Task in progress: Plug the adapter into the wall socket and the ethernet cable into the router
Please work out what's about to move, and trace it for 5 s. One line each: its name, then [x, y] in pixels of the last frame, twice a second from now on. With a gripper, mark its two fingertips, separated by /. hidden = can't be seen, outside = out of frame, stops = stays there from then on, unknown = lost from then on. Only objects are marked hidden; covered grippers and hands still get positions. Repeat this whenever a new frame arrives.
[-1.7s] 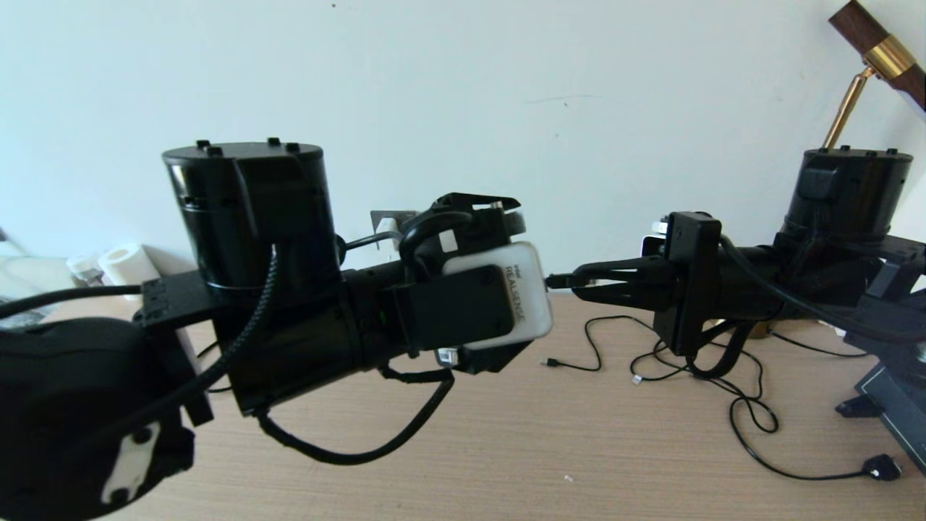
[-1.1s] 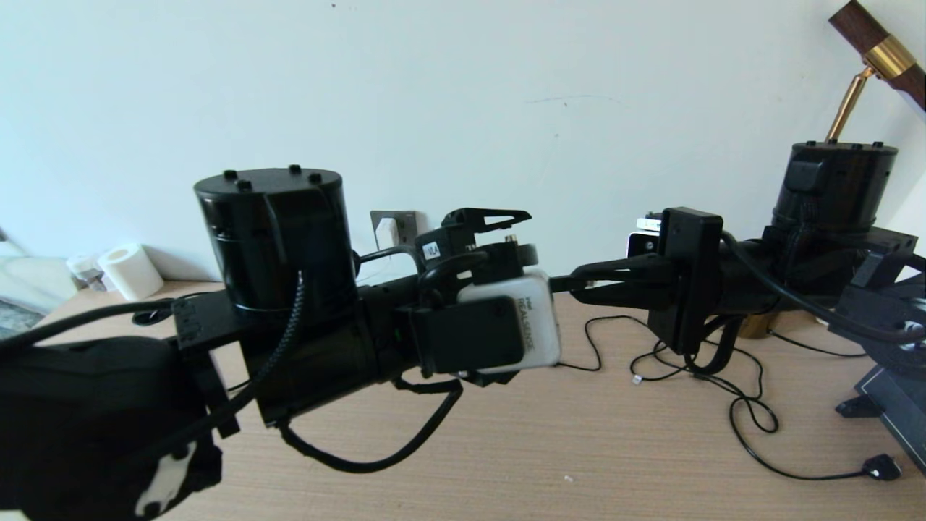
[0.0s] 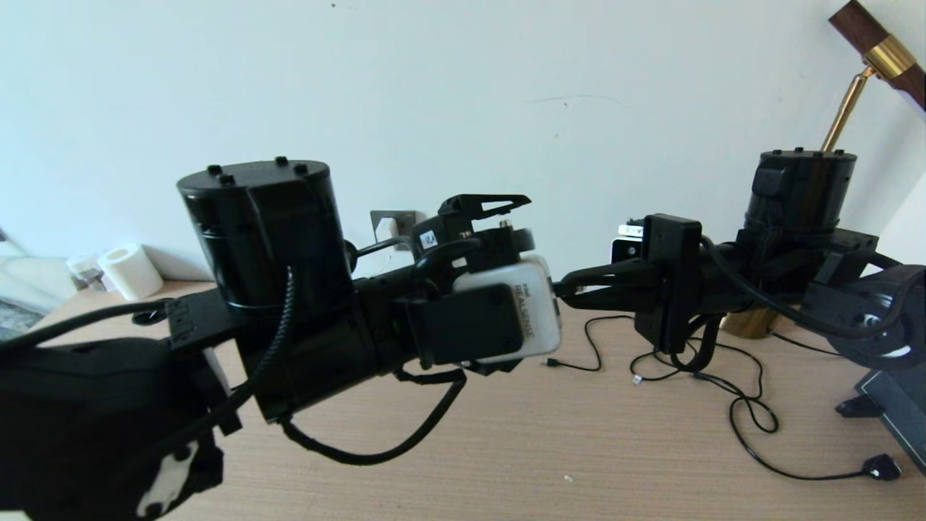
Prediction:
black ethernet cable: [359, 253] [359, 254] [360, 256] [362, 260] [363, 262] [374, 269] [355, 299] [333, 330] [311, 362] stops
robot's left gripper: [524, 196]/[551, 314] [533, 199]/[559, 314] [527, 202]/[552, 320] [528, 207]/[552, 325] [531, 212]/[554, 325] [552, 260]/[558, 291] [561, 282]/[562, 286] [558, 290]/[559, 294] [489, 354]/[489, 357] [452, 430]/[453, 433] [470, 440]/[470, 442]
robot's right gripper: [564, 286]/[564, 294] [568, 285]/[568, 293] [575, 287]/[575, 295] [574, 286]/[574, 293] [572, 285]/[572, 293] [570, 286]/[569, 294] [570, 285]/[570, 294] [573, 255]/[569, 325] [594, 248]/[581, 338] [701, 273]/[677, 327] [713, 338]/[712, 339]

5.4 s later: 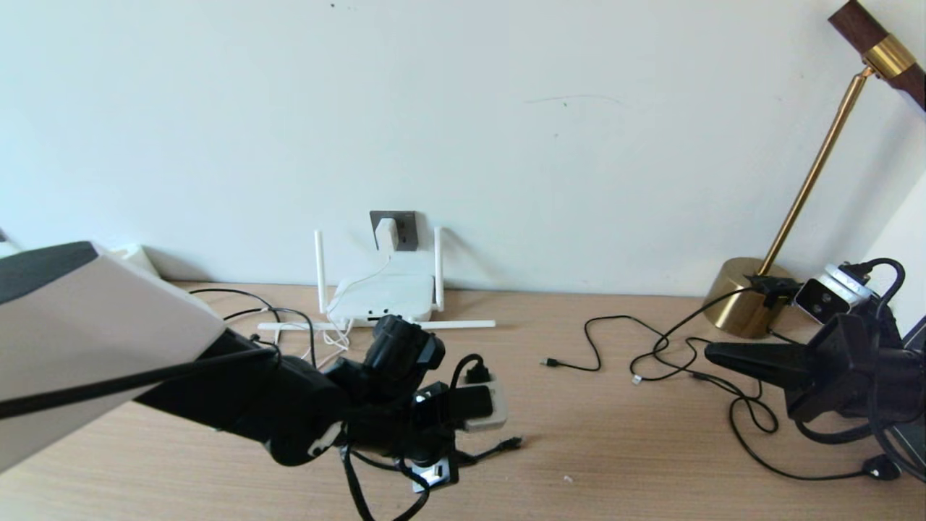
black ethernet cable: [311, 362] [311, 362] [311, 362] [311, 362] [311, 362] [311, 362] [313, 361] [317, 353] [320, 322] hidden hidden
robot's left gripper: [470, 427]/[474, 455] [469, 419]/[478, 478] [472, 415]/[483, 484] [476, 408]/[490, 478] [486, 406]/[501, 474] [488, 416]/[499, 470] [491, 446]/[492, 448] [490, 431]/[491, 434] [527, 283]/[528, 286] [552, 222]/[553, 225] [552, 301]/[553, 304]
robot's right gripper: [708, 349]/[708, 350] [707, 360]/[707, 361] [707, 362]/[707, 363] [707, 365]/[707, 366] [707, 371]/[707, 372] [707, 371]/[706, 372] [706, 372]/[706, 373] [707, 369]/[706, 371] [701, 301]/[700, 303] [697, 285]/[696, 287] [694, 287]/[693, 289]

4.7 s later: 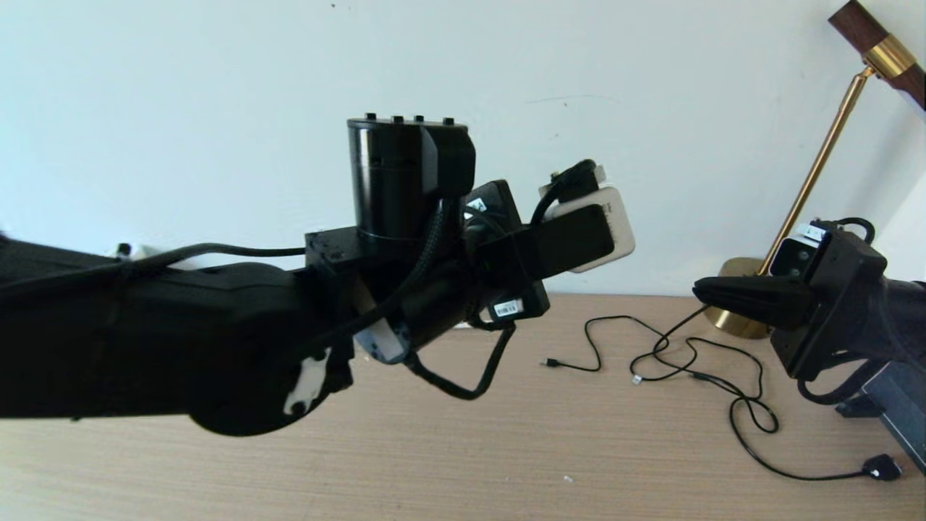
black ethernet cable: hidden hidden [361, 315] [354, 307] [347, 301] [352, 306] [356, 312] [356, 312] [357, 314] [361, 311] [368, 305]
robot's left gripper: [545, 224]/[546, 227] [553, 327]/[554, 331] [545, 348]/[546, 352] [517, 327]/[518, 331] [519, 313]/[519, 316] [539, 325]/[540, 328] [545, 338]/[545, 341] [547, 335]/[547, 338] [547, 335]/[547, 338] [542, 316]/[549, 362] [519, 252]/[531, 338]
robot's right gripper: [698, 284]/[697, 287] [683, 302]/[682, 304] [666, 325]/[654, 340] [630, 316]/[612, 336] [576, 331]/[587, 340] [570, 323]/[583, 332] [571, 324]/[585, 334] [576, 339]/[580, 341] [576, 348]/[577, 349] [580, 351]/[581, 352] [603, 307]/[603, 313]

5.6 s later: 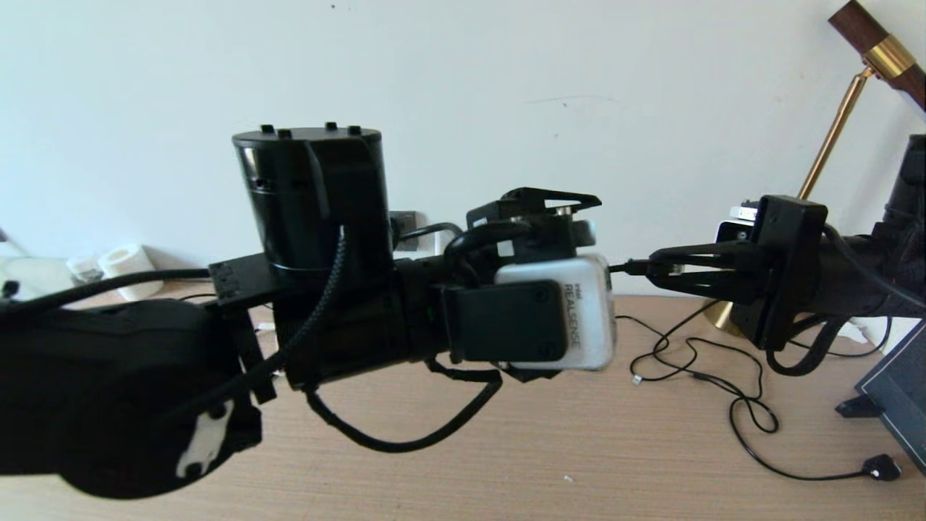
black ethernet cable: [376, 297] [381, 304] [385, 312] [388, 318] [390, 319] stops
robot's left gripper: [590, 195]/[604, 321] [626, 208]/[639, 340] [631, 213]/[644, 342] [651, 210]/[657, 340] [654, 248]/[654, 376] [654, 250]/[653, 378] [651, 260]/[650, 386] [645, 287]/[645, 359] [653, 320]/[653, 324] [653, 319]/[653, 323] [651, 281]/[652, 349]
robot's right gripper: [653, 259]/[651, 271] [653, 261]/[651, 273] [664, 269]/[662, 281] [663, 274]/[661, 286] [655, 284]/[653, 295] [653, 288]/[651, 300] [652, 291]/[650, 302] [652, 295]/[650, 306] [647, 302]/[646, 313] stops

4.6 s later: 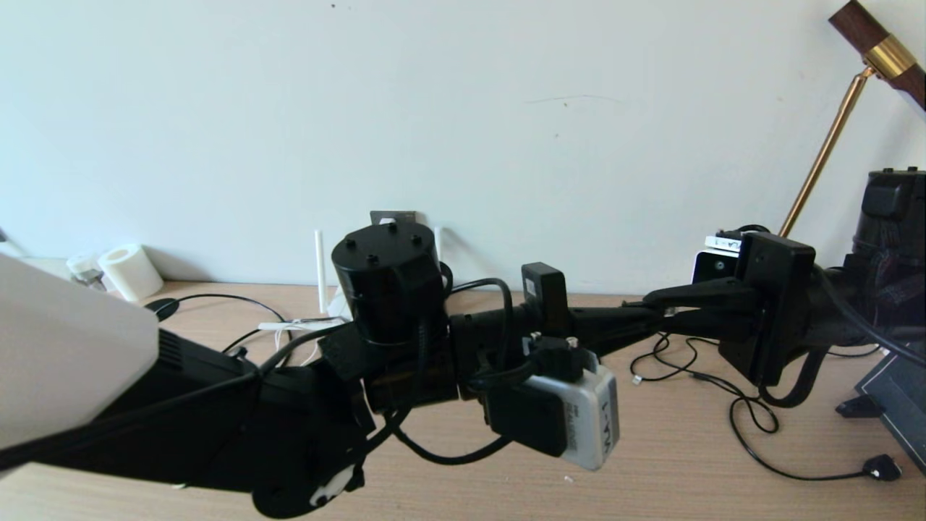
black ethernet cable: [388, 321] [388, 326] [388, 327] [389, 327] [389, 327] [382, 321] [377, 319] [365, 320] [341, 323] [312, 330] [293, 344]
robot's left gripper: [653, 317]/[653, 324] [648, 274]/[649, 352] [629, 254]/[632, 357] [624, 250]/[627, 361] [625, 275]/[627, 341] [648, 317]/[648, 326] [651, 319]/[651, 329] [649, 325]/[649, 334] [578, 320]/[581, 329] [526, 310]/[531, 315] [439, 301]/[444, 302]
robot's right gripper: [647, 303]/[646, 315] [647, 310]/[646, 321] [652, 313]/[650, 324] [653, 312]/[651, 324] [651, 312]/[650, 323] [651, 310]/[649, 321] [651, 309]/[649, 320] [655, 281]/[645, 352] [742, 218]/[702, 316] [789, 279]/[777, 326] [862, 393]/outside

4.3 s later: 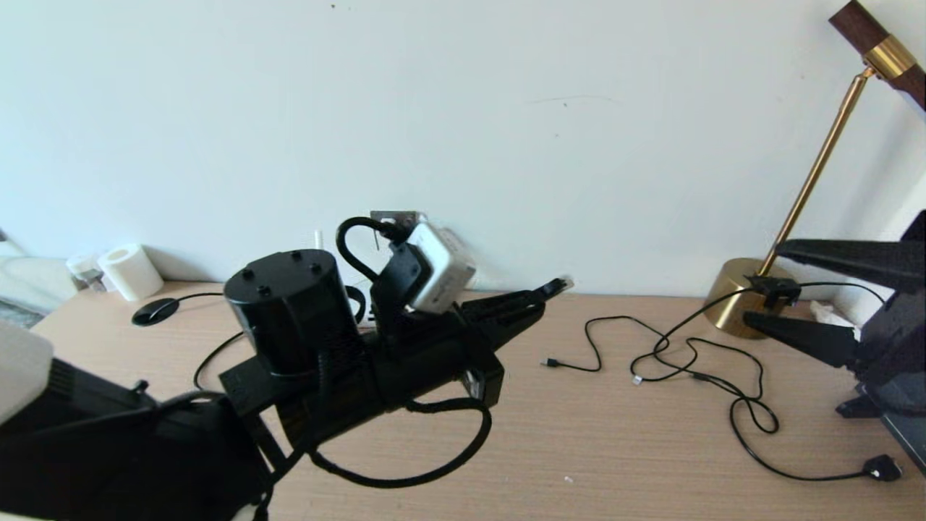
black ethernet cable: [318, 326] [299, 339] [280, 353] [269, 362] [272, 362] [276, 362] [277, 362] [277, 360] [274, 356] [272, 352] [271, 349]
robot's left gripper: [538, 302]/[543, 308] [471, 308]/[476, 311] [392, 309]/[396, 309] [366, 326]/[371, 325] [369, 340]/[374, 339] [376, 355]/[380, 354] [386, 360]/[390, 360] [384, 354]/[388, 354] [382, 348]/[385, 348] [381, 345]/[384, 345] [384, 338]/[388, 337]
robot's right gripper: [781, 245]/[748, 313] [819, 365]/[859, 373] outside outside outside stops

